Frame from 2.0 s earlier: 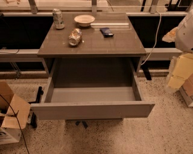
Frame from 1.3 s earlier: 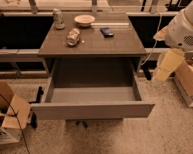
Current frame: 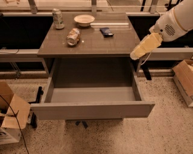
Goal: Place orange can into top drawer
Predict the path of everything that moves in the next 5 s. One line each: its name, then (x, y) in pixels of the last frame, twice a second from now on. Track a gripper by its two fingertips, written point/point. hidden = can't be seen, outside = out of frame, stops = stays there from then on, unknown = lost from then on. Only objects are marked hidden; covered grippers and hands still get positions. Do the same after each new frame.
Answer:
robot gripper: (132, 57)/(150, 30) (114, 54)/(131, 37) (98, 48)/(111, 36) (91, 46)/(104, 36) (84, 46)/(96, 38) (76, 46)/(87, 38) (65, 40)/(76, 34) (60, 39)/(71, 32) (57, 39)/(69, 32) (59, 38)/(70, 31) (63, 37)/(71, 31)

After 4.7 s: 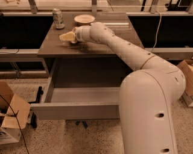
orange can: (74, 35) (72, 34) (76, 32) (82, 32) (89, 36) (95, 43) (100, 57) (102, 67) (100, 74) (97, 83) (95, 88)
robot gripper: (60, 38)/(70, 31) (64, 36)/(71, 31) (70, 33)/(76, 29) (78, 32)/(84, 28) (87, 37)/(93, 31) (96, 44)/(100, 37) (100, 57)/(103, 51) (103, 66)/(105, 62) (100, 73)/(102, 68) (98, 82)/(100, 77) (96, 88)/(98, 82)

